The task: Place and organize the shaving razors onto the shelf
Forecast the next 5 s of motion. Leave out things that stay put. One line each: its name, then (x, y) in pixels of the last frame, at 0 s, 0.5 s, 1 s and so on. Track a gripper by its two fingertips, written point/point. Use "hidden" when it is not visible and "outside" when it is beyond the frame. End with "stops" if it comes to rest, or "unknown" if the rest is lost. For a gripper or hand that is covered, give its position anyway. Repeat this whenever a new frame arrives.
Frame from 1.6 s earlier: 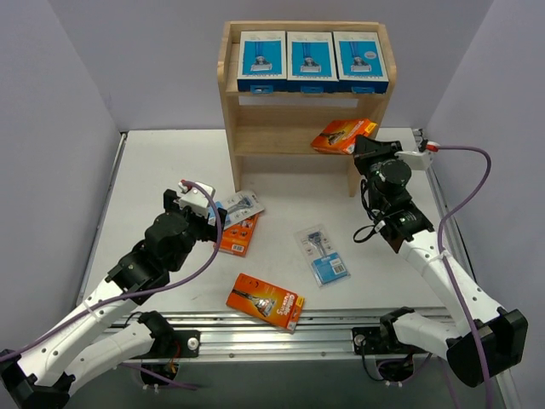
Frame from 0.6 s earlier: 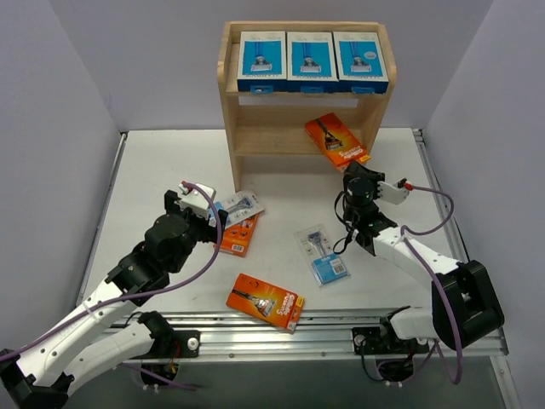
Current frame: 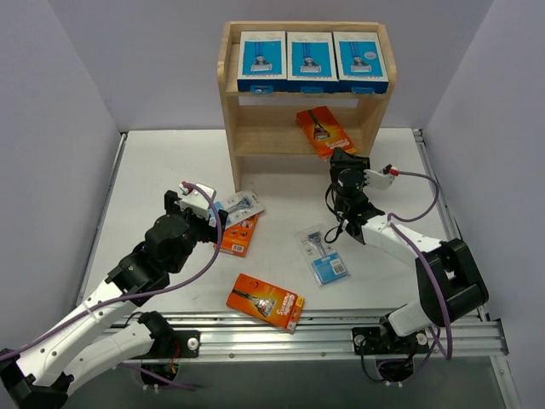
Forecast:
orange razor box 1: (325, 133) (323, 132) (320, 131) (323, 131) (334, 133) (338, 135) (342, 134) (343, 132) stops
robot's right gripper: (336, 149)/(337, 154) (339, 148)/(341, 155) (336, 147)/(336, 148) (336, 148)/(336, 149) (346, 151)/(345, 152) (348, 153)/(348, 153) stops

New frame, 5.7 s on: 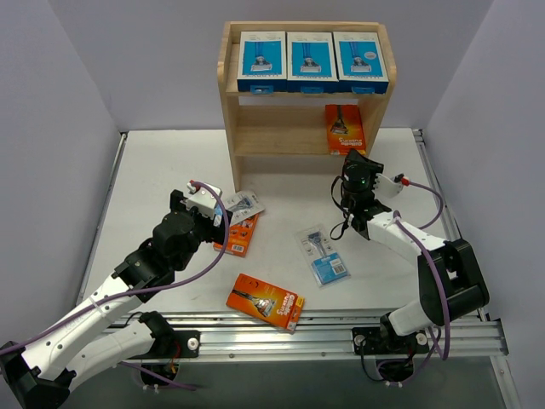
orange razor box 2: (265, 302) (265, 302) (265, 302) (265, 302) (265, 302) (265, 302) (265, 302) (264, 302) (261, 301) (259, 301) (258, 293)
robot's left gripper: (195, 203)/(227, 215) (195, 203)/(227, 215) (194, 203)/(227, 215) (187, 201)/(220, 213) (178, 199)/(212, 209) stops
robot's right gripper: (353, 150)/(352, 152) (355, 145)/(353, 154) (360, 146)/(358, 158) (347, 170)/(349, 182) (310, 237)/(317, 243) (300, 272)/(307, 275) (296, 299)/(304, 301) (288, 310)/(295, 312) (284, 308)/(291, 310) (282, 310)/(287, 312) (280, 307)/(282, 308)

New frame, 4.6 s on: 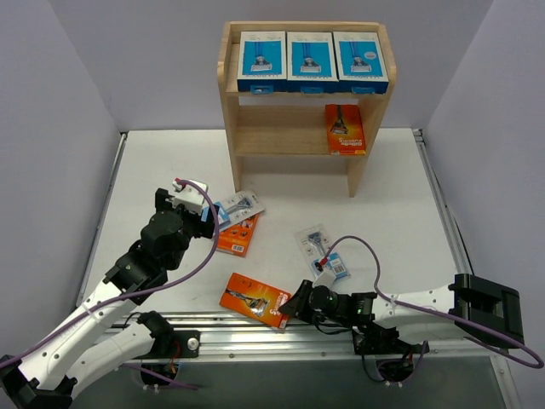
orange razor box 2: (258, 301) (258, 291) (266, 263) (278, 221) (294, 163) (290, 135) (292, 133) (303, 130) (307, 129) stops
robot's left gripper: (178, 198)/(211, 208) (178, 198)/(211, 208) (178, 198)/(211, 208) (182, 199)/(215, 210) (188, 201)/(220, 212) (190, 202)/(223, 214) stops
robot's right gripper: (281, 310)/(282, 311) (281, 299)/(282, 300) (288, 285)/(288, 286) (298, 237)/(299, 238) (311, 183)/(311, 185) (297, 150)/(297, 151) (295, 151)/(296, 152) (306, 150)/(306, 152) (307, 151)/(306, 152) (310, 150)/(309, 151) (312, 149)/(311, 150)

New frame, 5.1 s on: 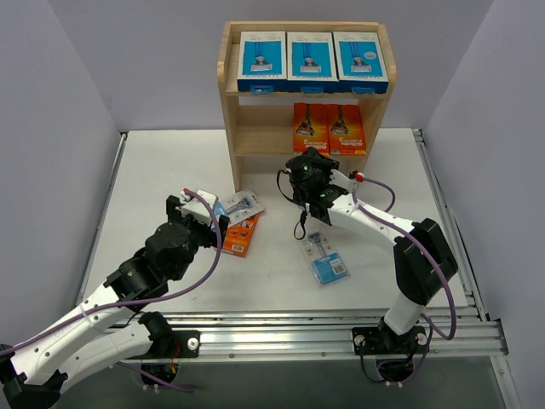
robot's left gripper: (193, 205)/(225, 217) (193, 205)/(225, 217) (193, 205)/(225, 217) (193, 204)/(225, 217) (192, 204)/(224, 217) (186, 203)/(219, 215) (180, 202)/(213, 212) (167, 199)/(202, 206) (171, 198)/(205, 206) stops
robot's right gripper: (312, 149)/(311, 150) (312, 147)/(311, 151) (313, 144)/(312, 152) (316, 133)/(314, 154) (323, 134)/(322, 158) (360, 152)/(360, 175) (325, 189)/(334, 196) (267, 231)/(275, 231) (243, 237)/(251, 236) (241, 240)/(249, 239) (265, 255)/(273, 254)

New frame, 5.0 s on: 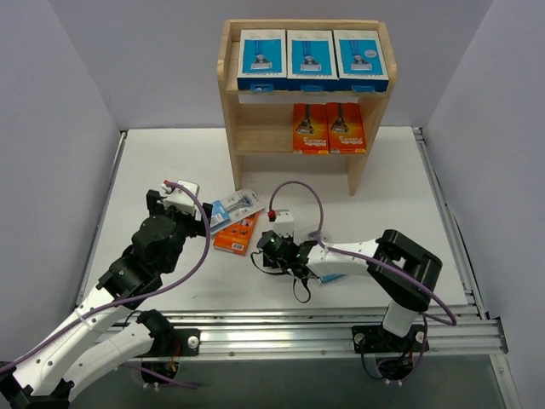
orange razor box 3: (237, 230) (237, 230) (237, 230) (259, 234) (281, 238) (288, 240) (289, 240) (290, 241) (290, 241) (290, 241) (285, 243)
blue razor blister pack 1: (233, 213) (233, 213) (232, 213) (249, 222) (266, 231) (266, 234) (258, 235) (253, 235) (250, 233) stops
robot's left gripper: (172, 198)/(206, 206) (164, 199)/(199, 205) (135, 201)/(173, 198) (141, 199)/(178, 198) (144, 199)/(182, 198) (149, 198)/(185, 199) (153, 198)/(190, 200) (154, 198)/(191, 200) (156, 198)/(192, 201) (159, 198)/(195, 201) (161, 198)/(197, 202)
robot's right gripper: (267, 256)/(276, 255) (246, 245)/(264, 242) (211, 239)/(234, 232) (218, 238)/(237, 232) (273, 257)/(290, 253) (274, 245)/(293, 245) (268, 240)/(278, 240) (241, 240)/(252, 238) (270, 235)/(292, 235) (278, 242)/(306, 240) (285, 243)/(309, 241)

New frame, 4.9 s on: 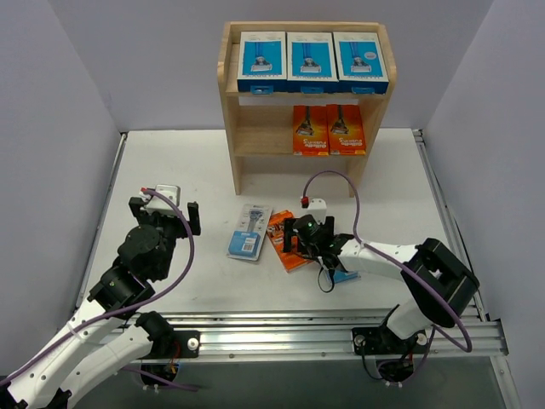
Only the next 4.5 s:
orange razor box 3: (290, 241) (272, 247) stops
blue razor blister pack 1: (250, 233) (243, 231) (240, 231) (240, 231) (239, 230) (231, 227) (228, 225) stops
robot's left gripper: (160, 198)/(196, 202) (165, 198)/(200, 203) (189, 205)/(222, 212) (225, 224)/(251, 227) (229, 234)/(253, 238) (216, 232)/(240, 233) (232, 231)/(255, 234) (247, 239)/(268, 241) (255, 243)/(274, 244) (253, 245)/(270, 244)
robot's right gripper: (287, 241)/(314, 239) (268, 262)/(282, 257) (275, 258)/(287, 256) (277, 257)/(285, 256) (283, 255)/(290, 256) (282, 256)/(289, 256) (280, 254)/(287, 255) stops

